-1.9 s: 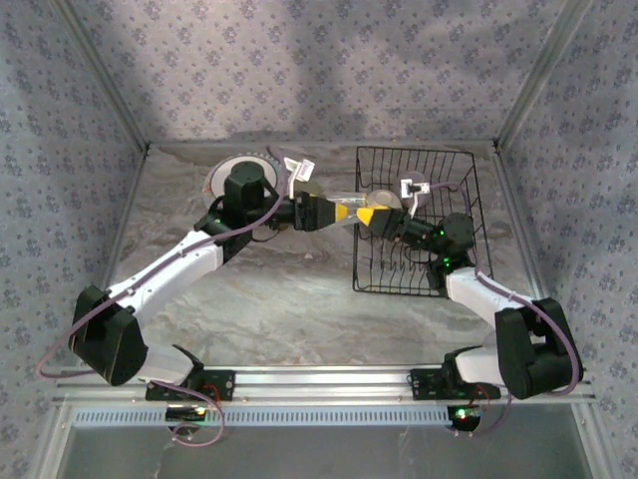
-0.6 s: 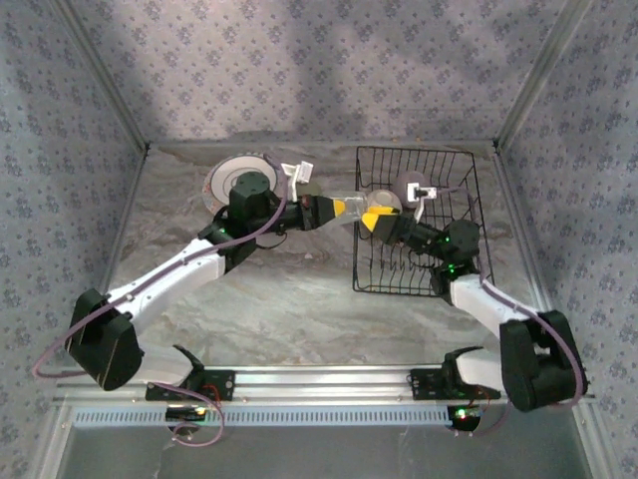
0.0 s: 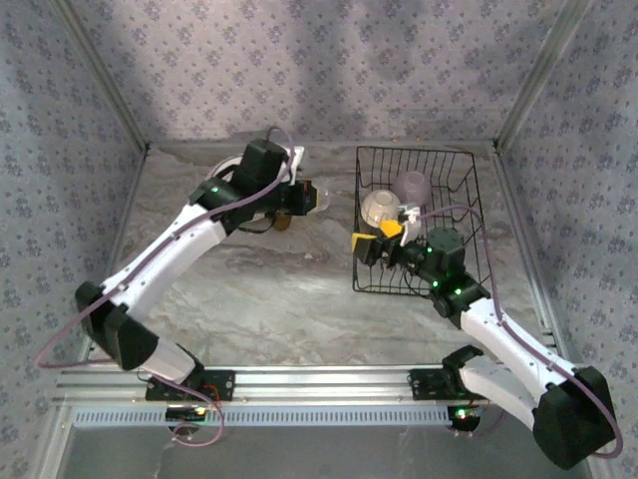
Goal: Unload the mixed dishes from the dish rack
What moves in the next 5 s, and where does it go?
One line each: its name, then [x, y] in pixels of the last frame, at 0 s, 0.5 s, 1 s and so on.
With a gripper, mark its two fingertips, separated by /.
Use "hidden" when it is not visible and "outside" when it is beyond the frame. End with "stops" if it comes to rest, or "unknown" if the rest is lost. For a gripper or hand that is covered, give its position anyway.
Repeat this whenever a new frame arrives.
clear drinking glass: [315, 199] hidden hidden hidden [303, 231] stops
robot's left gripper: [315, 198]/[315, 198] [310, 230]/[310, 230] [312, 233]/[312, 233] [314, 235]/[314, 235] [312, 230]/[312, 230] [309, 230]/[313, 232] [303, 223]/[320, 234] [291, 193]/[325, 210] [271, 213]/[306, 223] [294, 248]/[324, 257] [290, 257]/[319, 265]
robot's right gripper: [354, 235]/[379, 225] [343, 246]/[370, 230] [343, 247]/[370, 231] [343, 247]/[370, 231] [343, 247]/[369, 231] [341, 248]/[367, 231] [341, 248]/[367, 230] [347, 245]/[373, 228] [366, 223]/[399, 215] [377, 203]/[412, 207] [371, 195]/[405, 202]

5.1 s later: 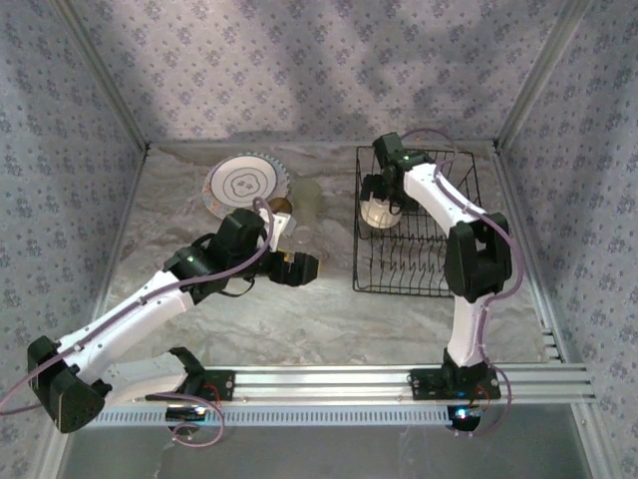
cream bowl: [381, 208] [381, 208] [380, 208] [382, 207] [384, 206] [386, 206] [390, 209] [394, 208] [398, 205] [402, 200] [404, 196]
robot's left gripper: [289, 258]/[318, 266] [292, 260]/[318, 269] [293, 258]/[318, 268] [294, 258]/[318, 268] [294, 259]/[319, 268] [294, 259]/[319, 268] [296, 260]/[322, 269] [302, 259]/[327, 268] [319, 248]/[341, 256] [344, 227]/[362, 228] [361, 211]/[374, 207]
robot's right gripper: [371, 196]/[405, 203] [369, 200]/[401, 209] [368, 200]/[400, 209] [370, 196]/[400, 208] [380, 193]/[404, 204] [381, 197]/[404, 207] [382, 200]/[405, 209] [392, 199]/[414, 209] [397, 198]/[416, 210] [406, 197]/[418, 213] [410, 190]/[417, 207]

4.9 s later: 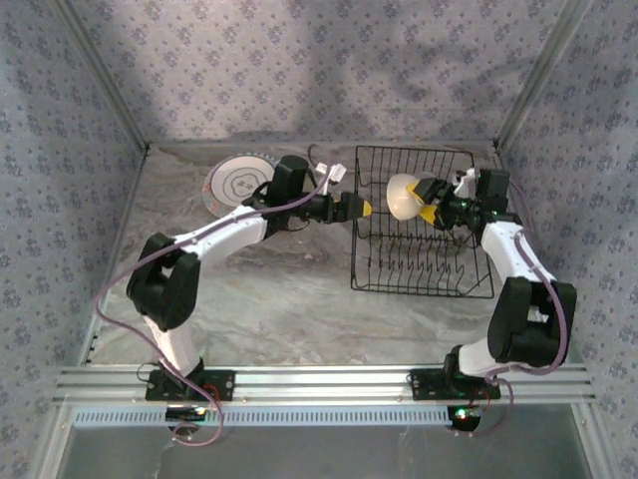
cream bowl: [405, 197] [401, 195] [396, 193] [394, 187] [392, 186] [391, 185] [383, 183] [326, 181] [259, 214] [253, 242] [261, 251]
robot's left gripper: [356, 215]/[370, 211] [371, 201]/[381, 198] [381, 192]/[387, 189] [387, 182]/[388, 178] [386, 182]/[386, 180] [386, 181]/[386, 181] [385, 180]/[385, 180] [354, 165]/[354, 165] [271, 216]/[271, 216] [271, 258]/[271, 258] [270, 275]/[270, 275]
robot's right gripper: [411, 190]/[419, 207] [410, 190]/[414, 208] [405, 188]/[408, 205] [404, 183]/[405, 200] [401, 181]/[401, 198] [401, 179]/[401, 198] [405, 174]/[410, 195] [405, 194]/[433, 205] [379, 215]/[414, 212] [370, 234]/[402, 225] [366, 240]/[397, 229]

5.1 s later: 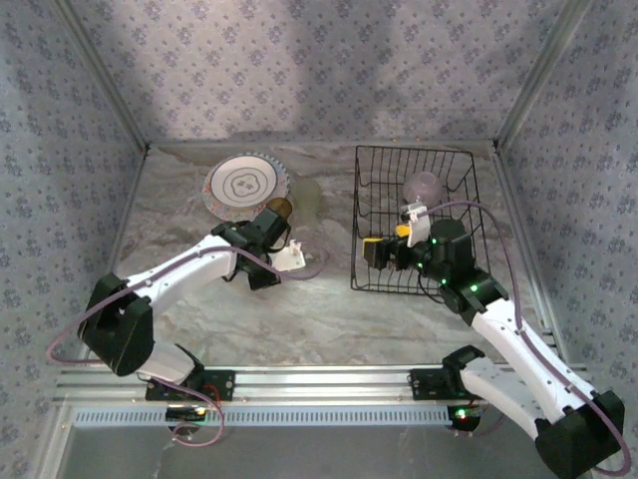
cream bowl: [261, 253] [266, 245] [269, 242] [269, 242] [269, 242] [269, 242] [269, 242] [269, 242] hidden hidden hidden
robot's left gripper: [270, 274]/[270, 274] [271, 265]/[271, 265] [273, 260]/[273, 260] [274, 259]/[274, 259] [273, 254]/[275, 264] [270, 238]/[277, 271] [267, 228]/[277, 263] [251, 213]/[282, 242] [299, 242]/[331, 252] [319, 250]/[348, 261] [318, 245]/[346, 257]
robot's right gripper: [366, 241]/[396, 230] [357, 243]/[382, 230] [357, 244]/[382, 230] [357, 244]/[382, 230] [357, 244]/[382, 230] [358, 243]/[383, 229] [358, 243]/[384, 229] [378, 227]/[410, 223] [412, 195]/[447, 204] [415, 180]/[448, 188] [411, 178]/[443, 185]

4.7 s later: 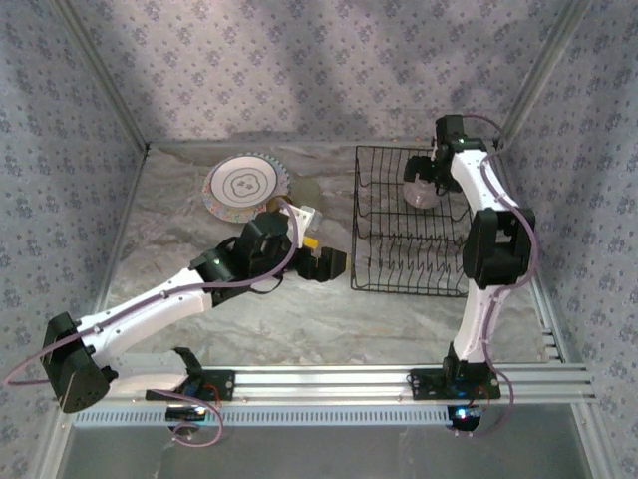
lilac bowl: [422, 190] [420, 190] [419, 190] [417, 190] [418, 190] [415, 193] [414, 197] [413, 201] [413, 206] [415, 206] [403, 203]
robot's left gripper: [319, 245]/[347, 257] [318, 245]/[346, 257] [315, 250]/[343, 262] [312, 249]/[341, 260] [311, 247]/[340, 257] [309, 246]/[339, 254] [311, 247]/[341, 255] [312, 248]/[342, 256] [321, 246]/[350, 254] [333, 241]/[362, 248] [343, 238]/[369, 244]
robot's right gripper: [412, 178]/[445, 185] [411, 179]/[443, 184] [406, 188]/[438, 192] [406, 188]/[436, 191] [409, 188]/[434, 191] [408, 189]/[432, 193] [407, 193]/[429, 199] [408, 198]/[430, 204] [409, 200]/[429, 208] [413, 202]/[431, 211] [415, 193]/[429, 203]

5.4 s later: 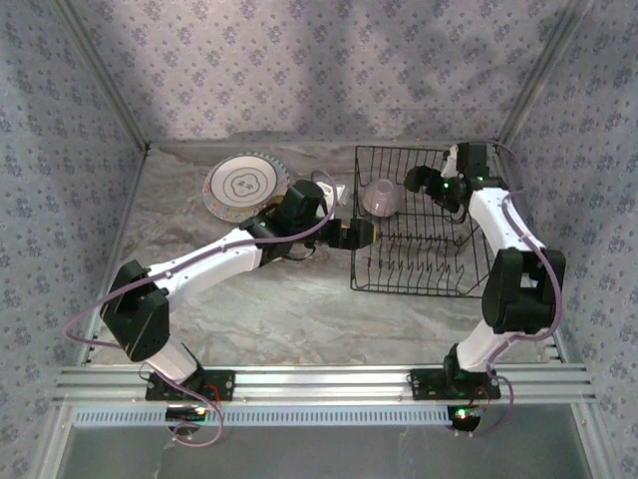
lilac bowl: [382, 198] [382, 198] [379, 198] [379, 196] [379, 195] [383, 196] [392, 204] [405, 207] [410, 193] [411, 190] [409, 181]
robot's left gripper: [349, 232]/[374, 234] [342, 231]/[368, 233] [334, 235]/[360, 237] [333, 237]/[359, 238] [333, 237]/[359, 238] [332, 236]/[359, 238] [334, 234]/[360, 236] [355, 228]/[378, 229] [372, 215]/[392, 216] [367, 196]/[384, 198] [377, 192]/[388, 195]
robot's right gripper: [409, 183]/[435, 197] [378, 183]/[410, 188] [368, 190]/[400, 192] [368, 192]/[399, 192] [371, 192]/[398, 192] [378, 191]/[397, 191] [388, 198]/[407, 201] [405, 199]/[421, 209] [416, 185]/[427, 198] [417, 186]/[424, 200] [417, 178]/[419, 193]

